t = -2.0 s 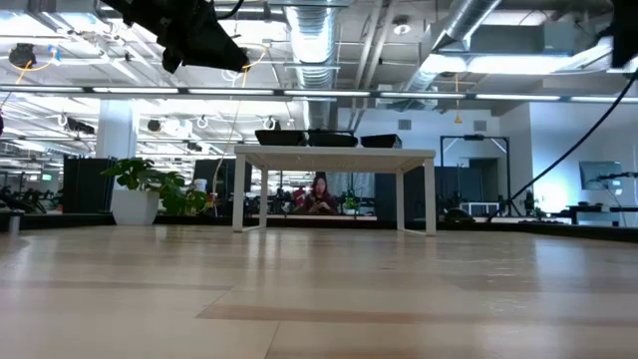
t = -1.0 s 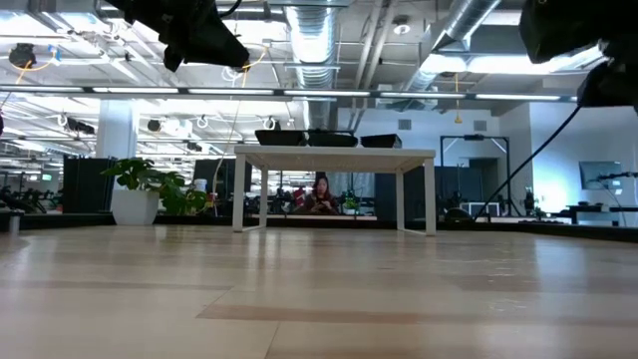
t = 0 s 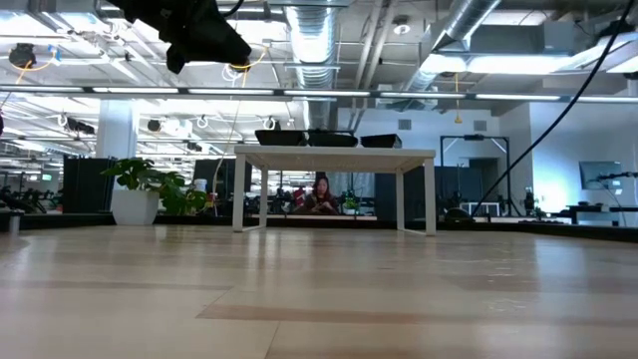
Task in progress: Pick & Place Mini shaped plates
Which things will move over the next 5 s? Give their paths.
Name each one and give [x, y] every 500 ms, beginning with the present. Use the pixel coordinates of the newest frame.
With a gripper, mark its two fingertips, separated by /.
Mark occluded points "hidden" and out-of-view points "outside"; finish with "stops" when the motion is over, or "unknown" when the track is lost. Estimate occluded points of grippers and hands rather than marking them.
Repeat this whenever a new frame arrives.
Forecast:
small black square plate: hidden hidden hidden hidden hidden [540, 136] [413, 113] [386, 123] [384, 127] [380, 137] [380, 139]
robot's left gripper: [247, 60]/[250, 53] [247, 59]/[250, 52] [247, 59]/[250, 52] [247, 60]/[250, 52] [247, 55]/[249, 47] [247, 55]/[250, 47] [247, 55]/[249, 47] [247, 55]/[249, 47] [247, 55]/[249, 47] [247, 55]/[249, 47] [236, 22]/[236, 14]
robot's right gripper: outside outside outside outside outside [481, 89]/[481, 89] [409, 109]/[409, 109] [378, 118]/[378, 118] [379, 123]/[379, 123] [366, 119]/[369, 117] [382, 46]/[381, 47]

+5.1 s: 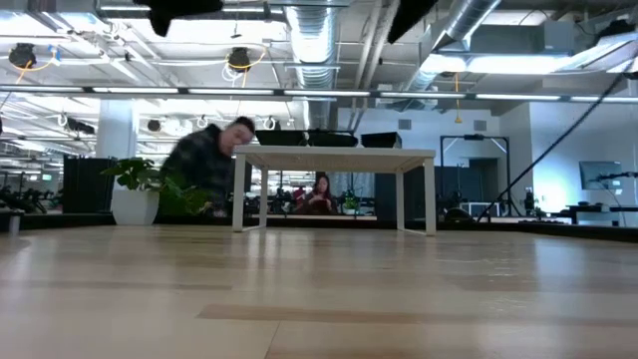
robot's left gripper: [228, 10]/[228, 1] [182, 23]/[179, 16] [168, 35]/[164, 28] [165, 51]/[161, 44] stops
robot's right gripper: [389, 41]/[388, 42] [416, 76]/[414, 78] [429, 110]/[427, 112] [447, 86]/[440, 90] [471, 98]/[465, 101] [500, 95]/[493, 97] stops

